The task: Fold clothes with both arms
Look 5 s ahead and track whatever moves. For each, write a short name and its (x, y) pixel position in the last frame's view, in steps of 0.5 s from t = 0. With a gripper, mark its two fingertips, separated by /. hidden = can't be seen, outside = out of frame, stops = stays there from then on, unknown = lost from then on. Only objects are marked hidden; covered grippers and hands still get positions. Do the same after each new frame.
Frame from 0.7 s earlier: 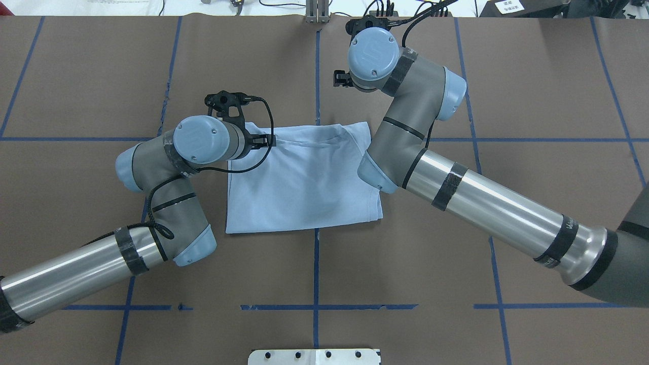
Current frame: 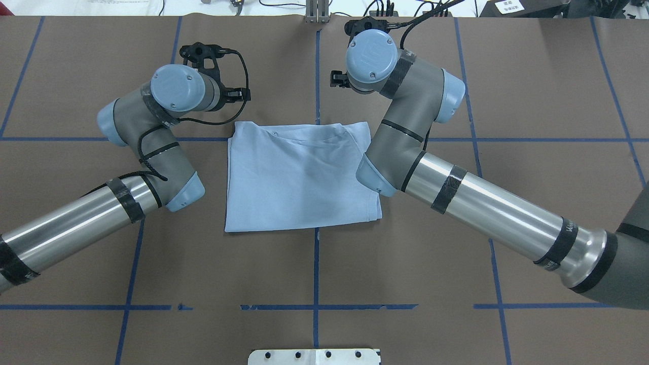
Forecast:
light blue folded shirt: (302, 178) (302, 178) (302, 178) (302, 178) (307, 174) (313, 167) (318, 162) stops
robot's left gripper: (209, 98)/(243, 97) (213, 85)/(247, 84) (210, 85)/(244, 84) (205, 87)/(239, 87) (203, 89)/(237, 88) (202, 89)/(236, 89) (199, 90)/(233, 90) (140, 83)/(175, 94) (17, 68)/(52, 90) outside outside
robot's right gripper: (344, 85)/(379, 85) (321, 114)/(353, 122) (331, 133)/(350, 137) (339, 132)/(347, 133) (348, 123)/(348, 123) (362, 114)/(362, 114) (362, 98)/(381, 101) (449, 78)/(488, 75) (616, 97)/outside outside outside

